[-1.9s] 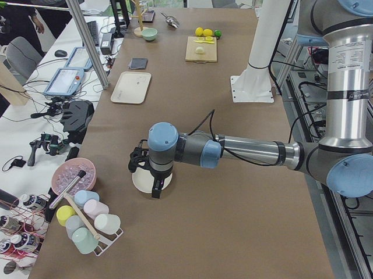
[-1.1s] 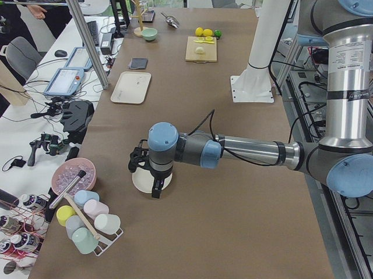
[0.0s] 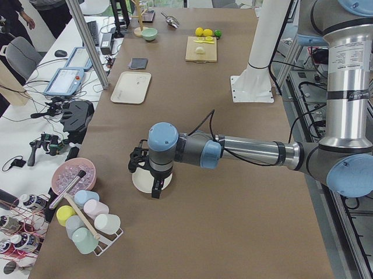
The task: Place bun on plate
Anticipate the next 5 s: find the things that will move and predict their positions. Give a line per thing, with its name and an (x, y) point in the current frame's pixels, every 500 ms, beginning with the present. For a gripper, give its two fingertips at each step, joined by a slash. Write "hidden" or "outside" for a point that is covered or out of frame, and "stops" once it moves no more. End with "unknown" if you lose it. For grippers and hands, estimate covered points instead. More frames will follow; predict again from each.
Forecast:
round cream plate: (152, 176) (152, 176) (152, 176) (152, 176) (152, 176) (152, 175) (152, 175) (152, 175) (154, 173) (152, 165) (145, 147)
robot's left gripper: (157, 194)/(163, 174) (154, 191)/(161, 171) (144, 194)/(153, 175) (139, 200)/(146, 181) (142, 194)/(147, 177) (146, 199)/(150, 182) (148, 202)/(152, 187) (150, 199)/(152, 191) (151, 196)/(152, 192) (149, 187)/(149, 185) (141, 164)/(141, 163)

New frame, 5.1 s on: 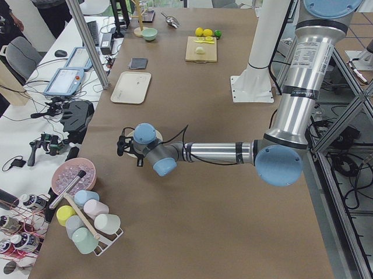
round cream plate: (144, 143) (157, 120) (169, 98) (177, 87) (181, 87) (185, 87) stops
robot's left gripper: (140, 157)/(141, 156) (152, 126)/(152, 126) (169, 104)/(169, 103) (185, 96)/(185, 96) (188, 98)/(188, 97) (188, 98)/(186, 88) (179, 97)/(179, 85) (170, 98)/(172, 86) (166, 98)/(168, 87) stops
robot's right gripper: (183, 1)/outside (182, 3)/outside (181, 6)/(181, 2) (180, 8)/(181, 4) (179, 10)/(180, 5) (179, 15)/(180, 10) (183, 24)/(184, 19) (186, 40)/(187, 35) (193, 49)/(194, 44) (198, 52)/(199, 47) (198, 52)/(199, 47)

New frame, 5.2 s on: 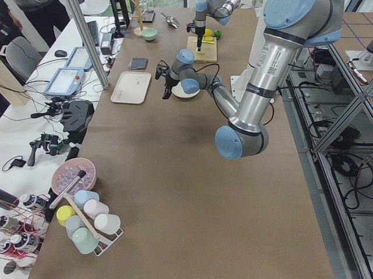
small pale bun: (200, 51) (200, 49) (197, 49) (192, 51) (187, 60) (185, 77) (189, 85) (189, 89) stops
robot's left gripper: (164, 99)/(166, 87) (164, 99)/(166, 87) (164, 99)/(166, 87) (161, 103)/(164, 91) (153, 116)/(157, 104) (145, 133)/(150, 119) (143, 138)/(148, 124) (142, 138)/(147, 124) (142, 138)/(147, 124) (139, 140)/(144, 124) (135, 165)/(144, 148)
robot's right gripper: (199, 52)/(200, 46) (200, 51)/(200, 49) (197, 46)/(197, 46) (189, 51)/(189, 50) (185, 64)/(185, 63) (184, 79)/(184, 78) (188, 86)/(188, 85) (189, 88)/(189, 84) (185, 84)/(186, 77) (178, 58)/(180, 52) (176, 31)/(177, 26)

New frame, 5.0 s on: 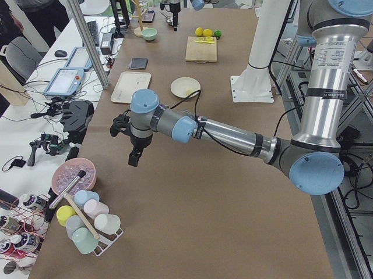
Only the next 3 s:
robot's left gripper: (135, 163)/(143, 146) (142, 181)/(150, 162) (143, 188)/(150, 169) (144, 190)/(151, 171) (145, 194)/(152, 174) stops
robot's right gripper: (176, 33)/(177, 28) (177, 13)/(177, 8) (183, 4)/outside (187, 2)/outside stops

